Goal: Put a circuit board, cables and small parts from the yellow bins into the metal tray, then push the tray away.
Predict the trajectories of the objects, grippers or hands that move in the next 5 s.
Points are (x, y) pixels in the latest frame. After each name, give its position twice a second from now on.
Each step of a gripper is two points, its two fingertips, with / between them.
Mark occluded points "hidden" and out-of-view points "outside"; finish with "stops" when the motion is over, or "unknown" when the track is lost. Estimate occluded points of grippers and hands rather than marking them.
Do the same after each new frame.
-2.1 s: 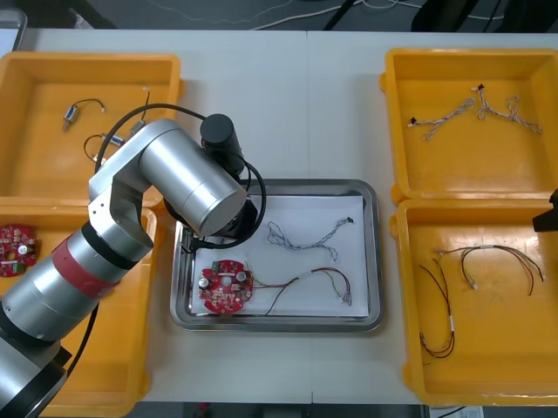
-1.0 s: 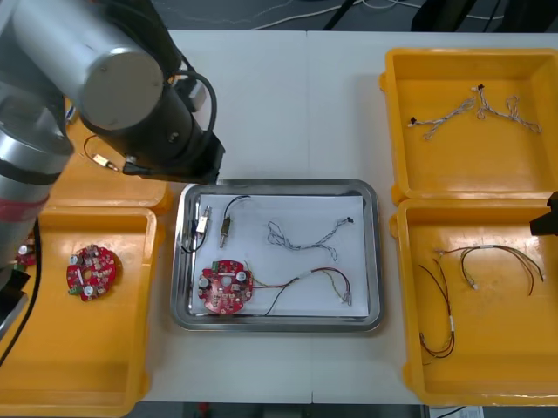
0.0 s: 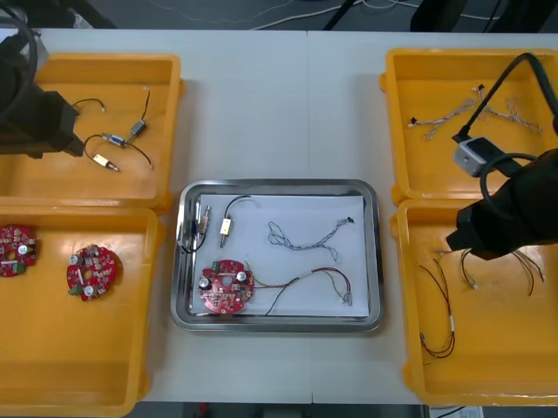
metal tray: (276, 254) (276, 254) (276, 254) (276, 254) (276, 254) (276, 254) (276, 254) (276, 254) (276, 243) (278, 220) (281, 190)
round red circuit board: (226, 286) (226, 286) (226, 286) (226, 286) (226, 286) (226, 286) (226, 286) (226, 286) (226, 277) (229, 255) (232, 224)
twisted white cable: (308, 238) (308, 238) (308, 238) (308, 238) (308, 238) (308, 238) (308, 238) (308, 238) (306, 227) (307, 205) (309, 176)
multicolored wire harness: (303, 285) (303, 285) (303, 285) (303, 285) (303, 285) hidden hidden (303, 285) (303, 273) (304, 250) (305, 219)
small solenoid with black lead: (228, 220) (228, 220) (228, 220) (228, 220) (228, 220) (228, 220) (228, 220) (228, 220) (226, 212) (229, 192) (233, 164)
small solenoid with black lead: (200, 228) (200, 228) (200, 228) (200, 228) (200, 228) (200, 228) (200, 228) (200, 228) (198, 220) (201, 201) (205, 171)
robot's left gripper: (79, 153)/(44, 155) (37, 178)/outside (18, 185)/outside (19, 187)/outside (18, 192)/outside (15, 196)/outside stops
robot's right gripper: (449, 245)/(475, 233) (406, 275)/(426, 253) (360, 290)/(374, 261) (320, 317)/(327, 284) (305, 327)/(304, 293) (285, 334)/(283, 302) (276, 336)/(275, 305) (277, 337)/(276, 308) (276, 323)/(275, 313) (280, 294)/(280, 285) (282, 259)/(282, 252)

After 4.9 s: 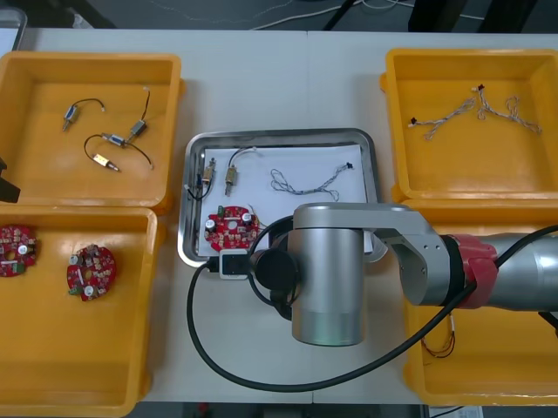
metal tray: (281, 196) (282, 167) (283, 142) (283, 121) (283, 103) (284, 91) stops
round red circuit board: (232, 231) (232, 198) (235, 171) (236, 149) (239, 133) (240, 121) (238, 117) stops
twisted white cable: (310, 182) (310, 155) (313, 133) (312, 112) (309, 92) (310, 80) stops
multicolored wire harness: (306, 226) (305, 195) (306, 170) (305, 148) (307, 128) (307, 116) stops
small solenoid with black lead: (233, 171) (236, 141) (240, 116) (241, 96) (239, 82) (240, 71) stops
small solenoid with black lead: (205, 178) (208, 147) (213, 122) (214, 102) (213, 90) (214, 78) (214, 73) stops
robot's right gripper: (282, 266)/(282, 258) (279, 231)/(279, 224) (280, 203)/(280, 196) (279, 179)/(279, 172) (284, 158)/(284, 152) (284, 145)/(285, 139) (281, 143)/(281, 136) (283, 157)/(283, 130) (282, 164)/(282, 136) (313, 171)/(321, 142) (385, 179)/(405, 158)

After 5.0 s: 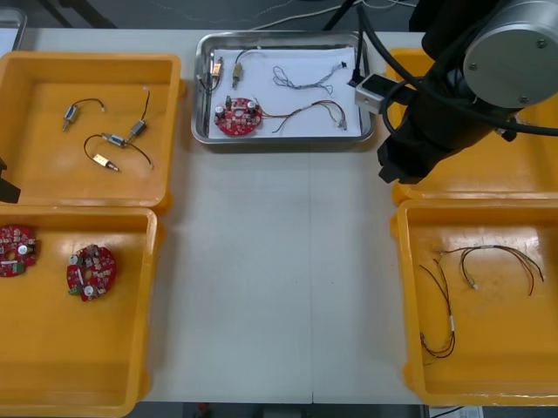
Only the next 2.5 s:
robot's right gripper: (385, 179)/(405, 158) (452, 185)/(480, 175) (508, 205)/(541, 203) (537, 215)/outside (533, 213)/outside (526, 212)/outside

